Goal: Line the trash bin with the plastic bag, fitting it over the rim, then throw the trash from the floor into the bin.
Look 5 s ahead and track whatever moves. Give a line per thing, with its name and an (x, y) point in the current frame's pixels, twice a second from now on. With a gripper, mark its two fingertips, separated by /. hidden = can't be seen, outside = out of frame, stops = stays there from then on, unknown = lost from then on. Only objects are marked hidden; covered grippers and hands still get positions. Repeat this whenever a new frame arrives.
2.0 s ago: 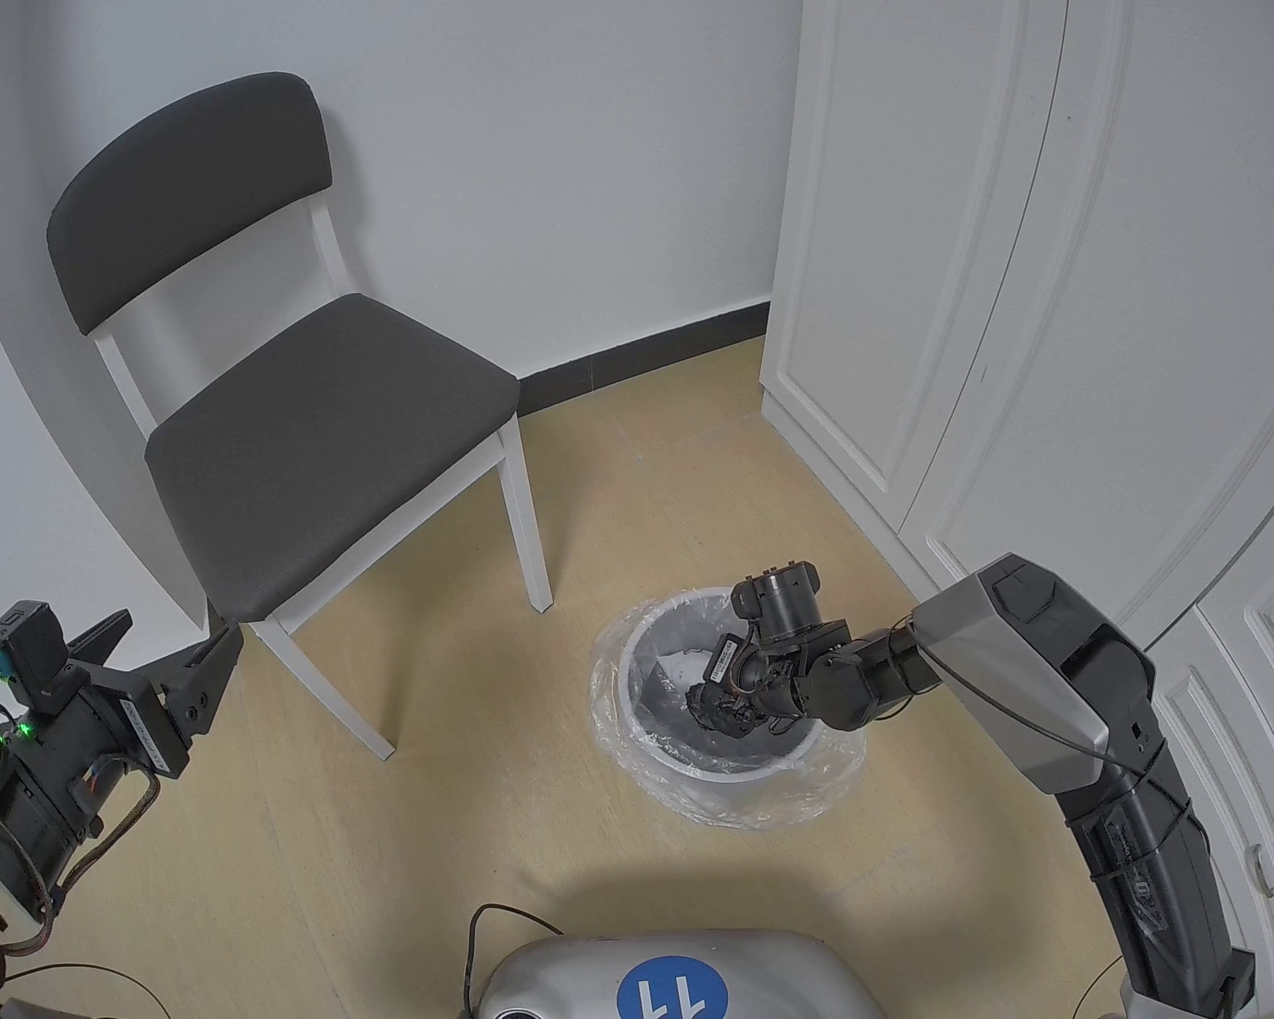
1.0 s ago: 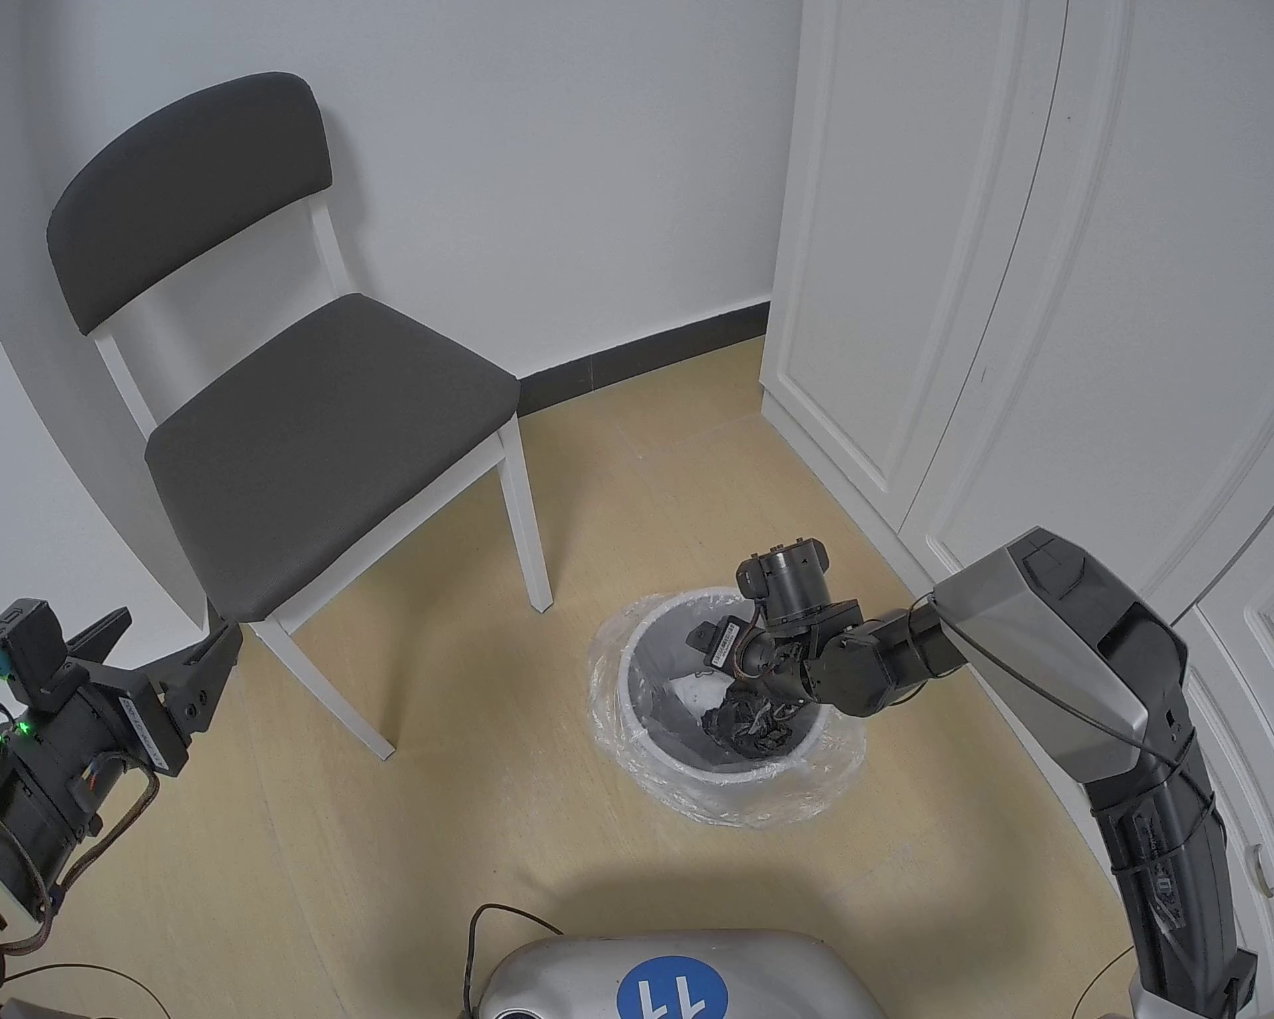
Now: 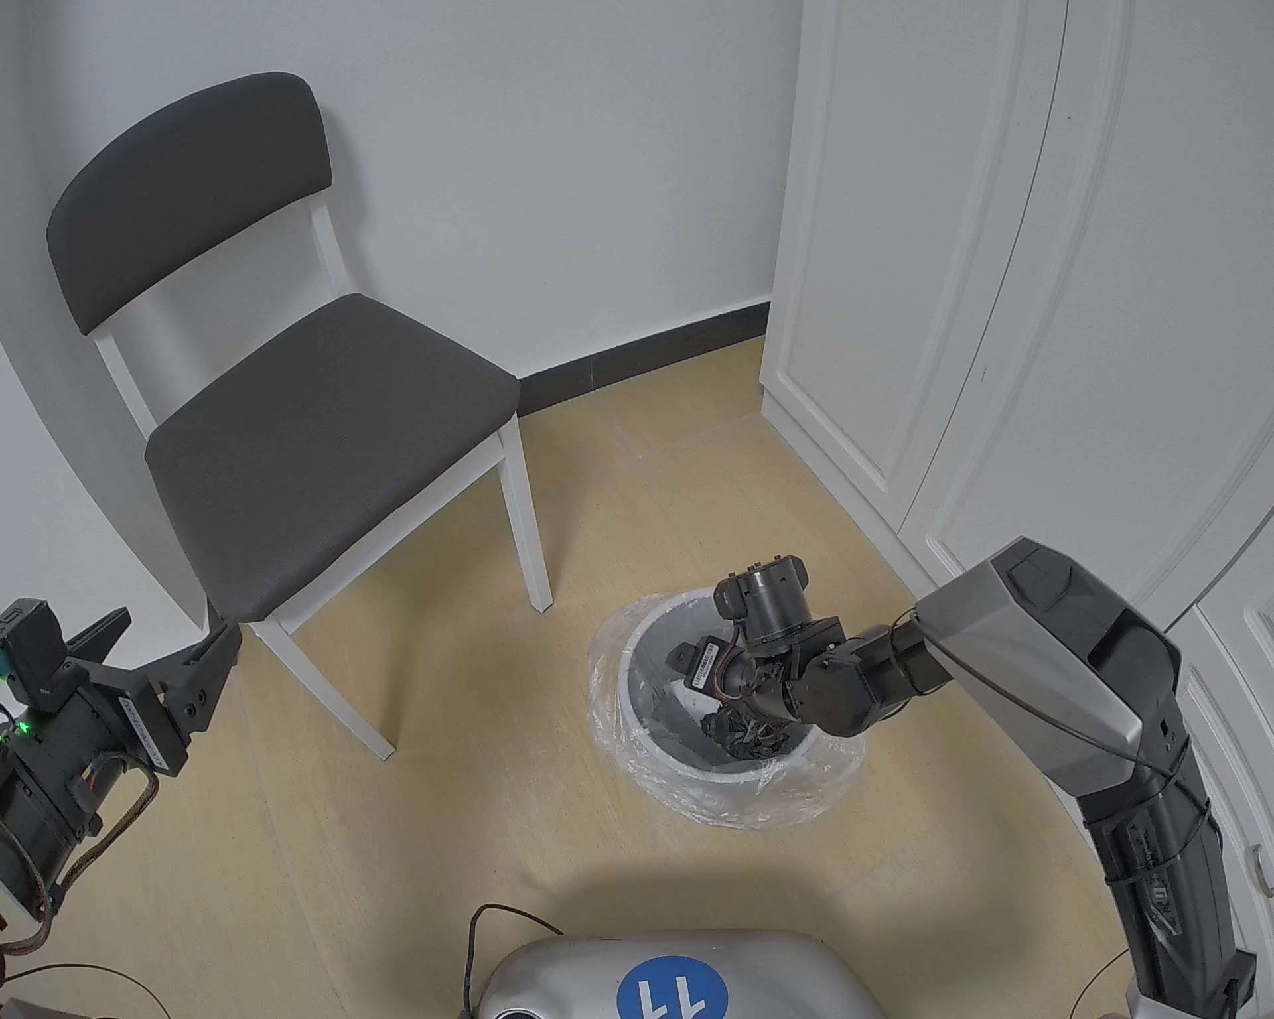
robot's left gripper: (126, 616)/(230, 624) (126, 616)/(230, 624) (126, 616)/(231, 624) (126, 617)/(230, 625) (132, 619)/(235, 629) (134, 622)/(239, 633) (134, 621)/(238, 631) (129, 616)/(233, 625) (88, 580)/(192, 596) (34, 544)/(129, 553) outside/(22, 528)
robot's right gripper: (674, 660)/(753, 691) (679, 637)/(759, 671) (693, 608)/(776, 641) (765, 618)/(846, 633) (825, 626)/(896, 643) (832, 646)/(899, 665) (845, 605)/(915, 625) (886, 571)/(963, 581) (984, 575)/(1065, 567) (1125, 563)/(1200, 560) (1242, 566)/outside

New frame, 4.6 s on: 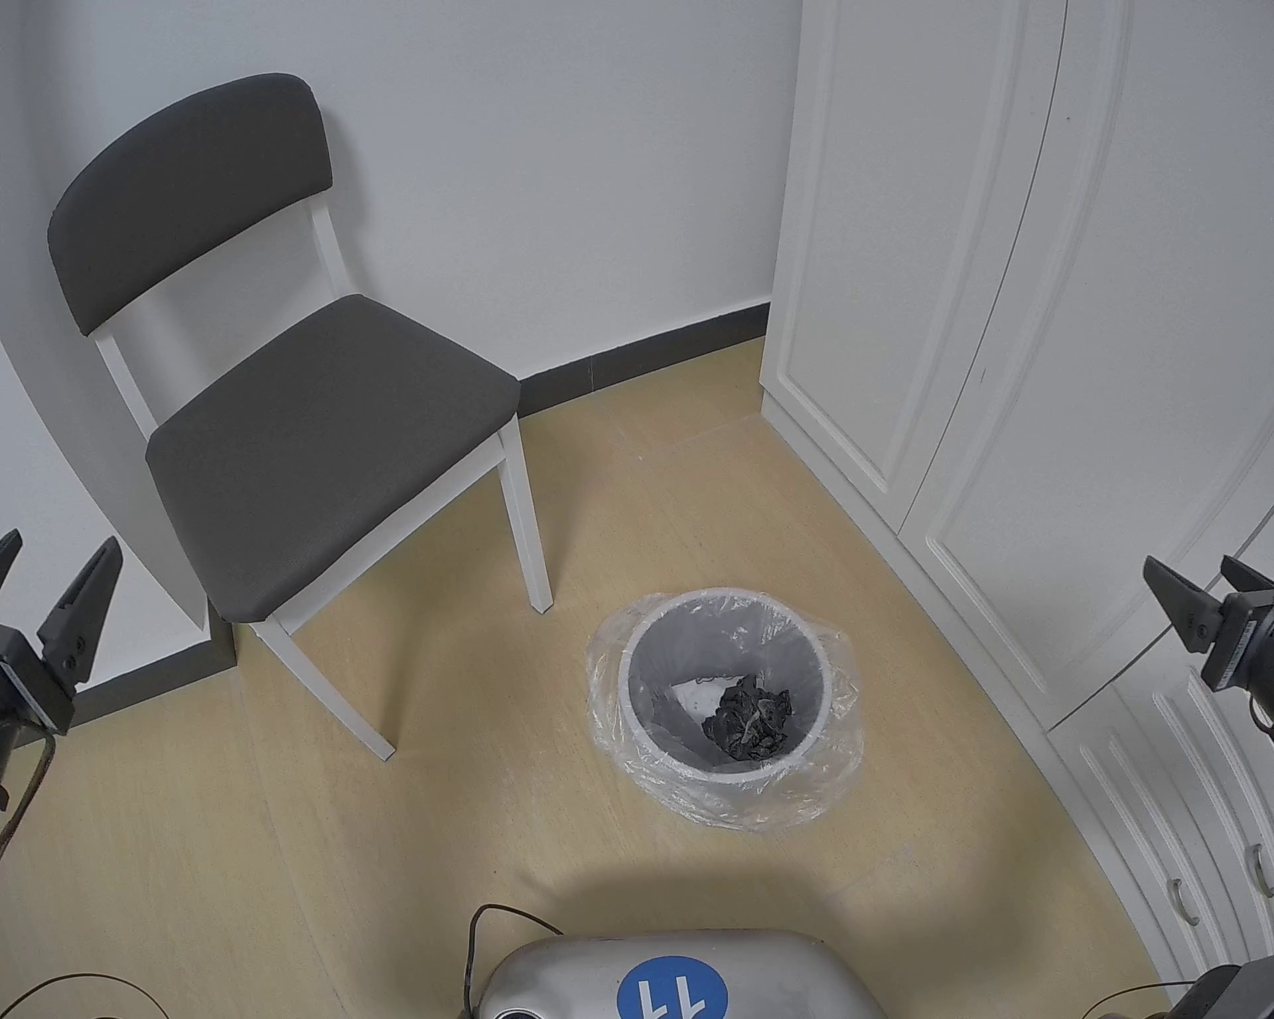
robot's left gripper: (17, 538)/(111, 544) outside/(9, 539) outside outside outside outside outside outside outside/(22, 803) (20, 834)/(108, 868) (21, 841)/(104, 867)
robot's right gripper: (1150, 563)/(1223, 562) (1260, 575)/outside outside outside outside outside outside outside outside outside (1230, 822)/outside

